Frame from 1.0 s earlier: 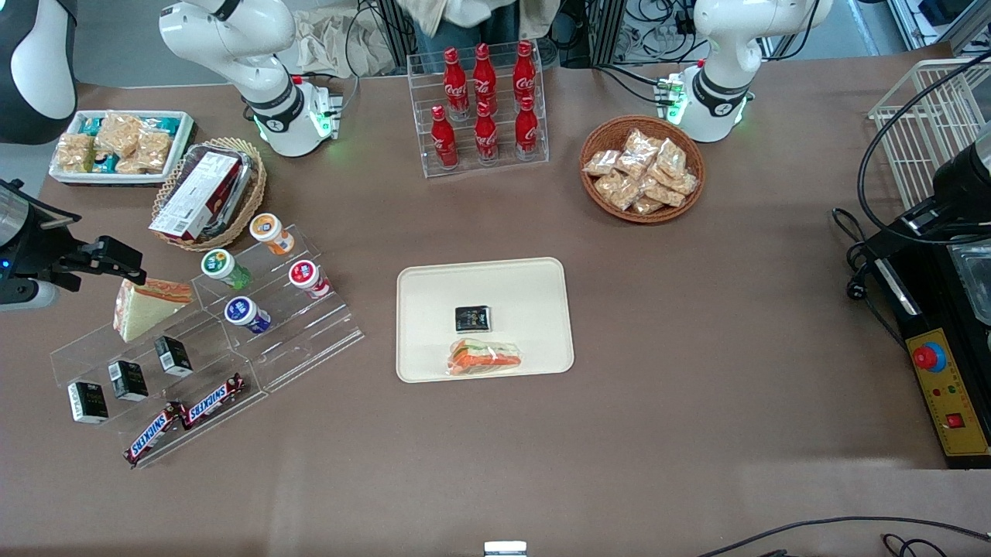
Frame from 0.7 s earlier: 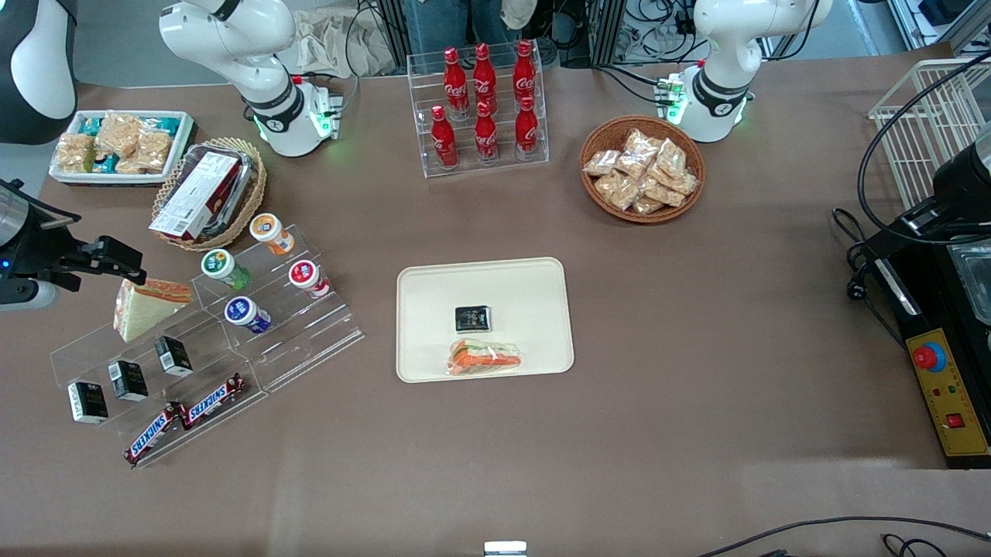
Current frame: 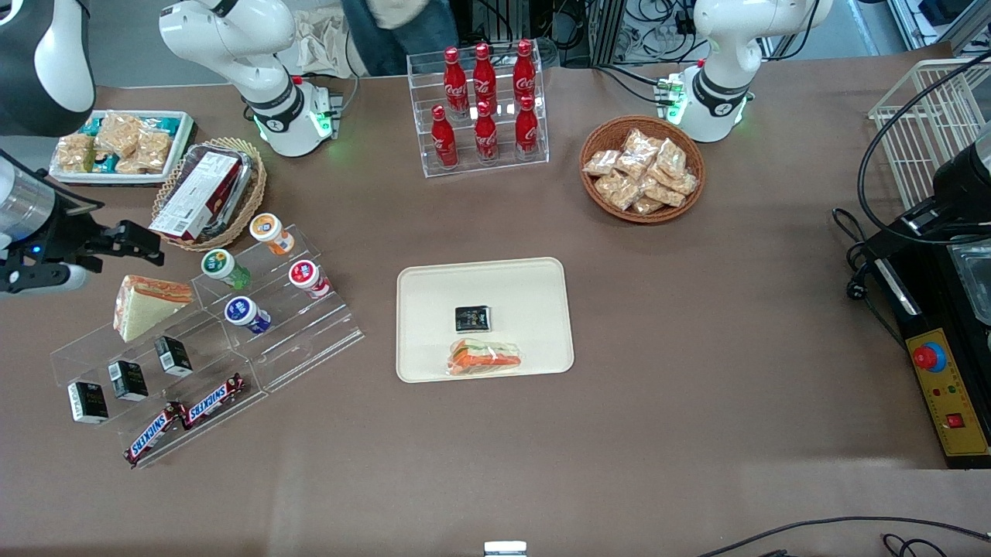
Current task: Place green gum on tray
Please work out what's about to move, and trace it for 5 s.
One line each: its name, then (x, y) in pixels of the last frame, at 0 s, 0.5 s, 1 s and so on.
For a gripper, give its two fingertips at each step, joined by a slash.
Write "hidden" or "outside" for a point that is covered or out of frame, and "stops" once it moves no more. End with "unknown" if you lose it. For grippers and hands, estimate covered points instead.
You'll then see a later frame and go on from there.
green gum bottle: (225, 269) (225, 269) (225, 269) (225, 269) (225, 269) (225, 272) (230, 274) (256, 275) (326, 276) (379, 285) (410, 289)
gripper: (105, 267)/(162, 260) (141, 255)/(192, 246) (167, 261)/(215, 252) (187, 265)/(233, 255) (196, 268)/(241, 259) (209, 271)/(236, 265) (207, 277)/(236, 270) (232, 271)/(263, 265) (316, 267)/(345, 266) (364, 282)/(391, 282) (395, 285)/(421, 285)

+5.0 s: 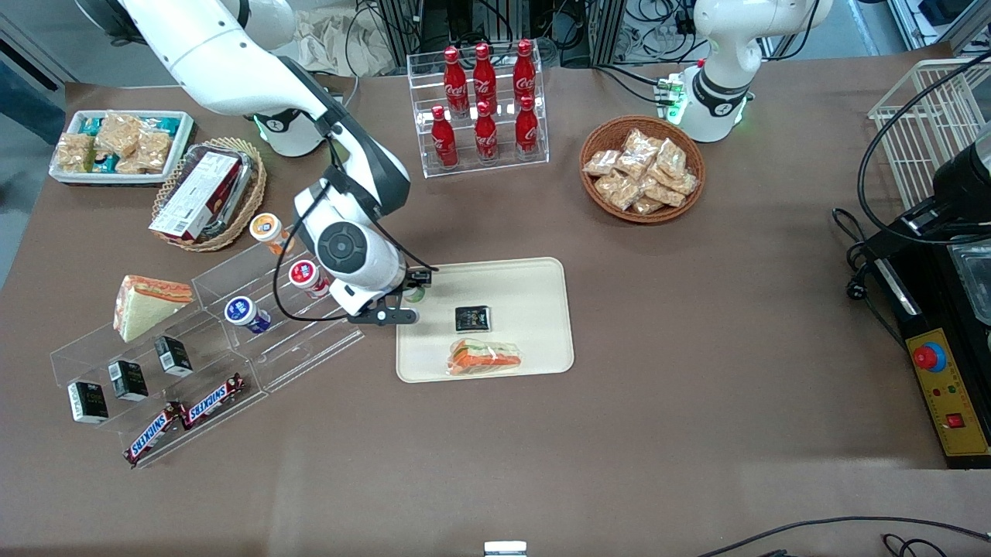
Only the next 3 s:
gripper: (396, 285)/(421, 285) (397, 291)/(422, 291) (400, 295)/(425, 295) (393, 298)/(432, 298) (350, 301)/(397, 297) (234, 291)/(289, 289) (130, 297)/(190, 289)

